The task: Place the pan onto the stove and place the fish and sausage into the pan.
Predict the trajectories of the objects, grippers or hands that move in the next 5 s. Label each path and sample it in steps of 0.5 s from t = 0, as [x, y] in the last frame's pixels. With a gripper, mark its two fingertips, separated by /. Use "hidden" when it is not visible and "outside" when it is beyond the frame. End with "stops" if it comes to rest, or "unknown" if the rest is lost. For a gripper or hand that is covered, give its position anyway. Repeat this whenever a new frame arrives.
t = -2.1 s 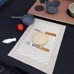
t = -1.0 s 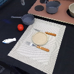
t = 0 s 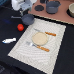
gray long-handled pan: [27, 19] [27, 19] [27, 19] [27, 19] [27, 19] [27, 19] [28, 16] [29, 12] [29, 9] [31, 6] [33, 4]
white robot gripper: [22, 15]/[30, 11] [22, 18]/[30, 14] [21, 21]/[29, 17] [20, 23]/[29, 19] [21, 24]/[27, 21] [23, 23]/[25, 22] [23, 20]/[24, 19] [23, 16]/[25, 15] [23, 12]/[25, 11] [25, 9]/[27, 8] [28, 7]/[29, 6]

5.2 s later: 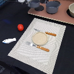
gray long-handled pan: [33, 3] [35, 4] [37, 5] [37, 5] [37, 5] stops
white robot gripper: [29, 6]/[30, 5] [31, 7]/[33, 6] [33, 8]/[35, 7] [34, 9]/[35, 8] [34, 9]/[36, 8] [35, 10]/[38, 7] [34, 8]/[39, 4] [30, 5]/[37, 1] [25, 8]/[33, 3] [20, 15]/[28, 8] [16, 23]/[21, 15]

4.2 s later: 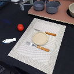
white and blue toy fish: [9, 41] [9, 41] [9, 41] [9, 41] [9, 41] [9, 41] [9, 41] [9, 41] [9, 41] [13, 37] [21, 28]
white robot gripper: [23, 10]/[32, 5] [18, 18]/[25, 11] [14, 26]/[18, 17] [9, 34]/[11, 24] [9, 38]/[11, 28] [9, 41]/[11, 33] [8, 44]/[10, 36] [9, 44]/[10, 38] [9, 43]/[10, 40] [13, 39]/[13, 35] [21, 30]/[20, 26]

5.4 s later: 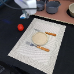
white and blue toy fish: [26, 16] [33, 7] [36, 1] [37, 1] [38, 0] [38, 1] [40, 5] [40, 6] stops
white robot gripper: [28, 18]/[25, 15] [34, 9]/[31, 6] [38, 3]/[35, 0] [38, 2]/[36, 0] [39, 2]/[37, 0] [40, 3]/[37, 1] [40, 3]/[36, 0] outside outside [34, 4]/[41, 1] [29, 10]/[36, 5]

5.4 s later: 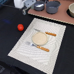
red toy tomato: [21, 28] [21, 28] [21, 28] [21, 28] [21, 28] [21, 27] [21, 26] [22, 26] [27, 17] [33, 7] [36, 1]
white robot gripper: [25, 14]/[32, 9] [21, 19]/[32, 16] [18, 25]/[29, 23] [16, 28]/[28, 26] [15, 30]/[26, 29] [15, 31]/[25, 30] [17, 30]/[25, 29] [19, 29]/[26, 28] [24, 20]/[30, 19] [30, 10]/[36, 8] [33, 4]/[39, 2]

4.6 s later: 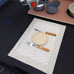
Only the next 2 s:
red toy tomato: [34, 4] [37, 0] [40, 0] [38, 2] [37, 3]
white robot gripper: [31, 8]/[37, 6] [34, 3]/[40, 1] [37, 2]/[42, 0] outside outside

